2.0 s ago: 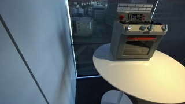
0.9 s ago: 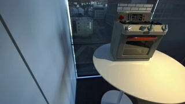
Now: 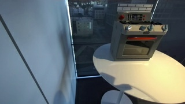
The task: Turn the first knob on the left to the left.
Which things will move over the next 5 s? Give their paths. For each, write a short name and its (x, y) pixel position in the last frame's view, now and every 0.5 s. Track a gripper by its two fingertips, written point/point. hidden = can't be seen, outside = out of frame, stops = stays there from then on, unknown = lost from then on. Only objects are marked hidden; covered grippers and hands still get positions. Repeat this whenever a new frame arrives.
gripper: outside outside/(179, 17) (177, 20)/(162, 20) (174, 21)/(159, 21) (174, 21)/(159, 21) (171, 23)/(156, 23) (161, 27)/(148, 25) (151, 28)/(139, 26) (145, 27)/(134, 25) (141, 28)/(131, 24) (138, 29)/(128, 24)

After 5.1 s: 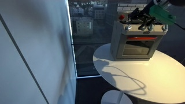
gripper: (138, 29)/(128, 24) (137, 28)/(127, 23) (137, 28)/(127, 22) (137, 28)/(127, 23) (136, 28)/(126, 22) (135, 28)/(125, 22) (133, 28)/(124, 22) (132, 28)/(123, 22) stops

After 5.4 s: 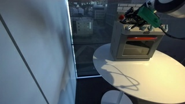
gripper: (131, 28)/(123, 22) (129, 28)/(126, 26) (128, 27)/(127, 26) (129, 27)/(127, 26) (129, 27)/(127, 26) (130, 27)/(128, 27) stops

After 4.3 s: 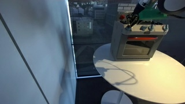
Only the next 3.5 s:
gripper: (131, 26)/(129, 27) (131, 26)/(129, 26) (131, 26)/(129, 27) (141, 22)/(132, 24) (146, 21)/(134, 23) (153, 21)/(140, 22) (165, 19)/(150, 19) (184, 17)/(166, 16)

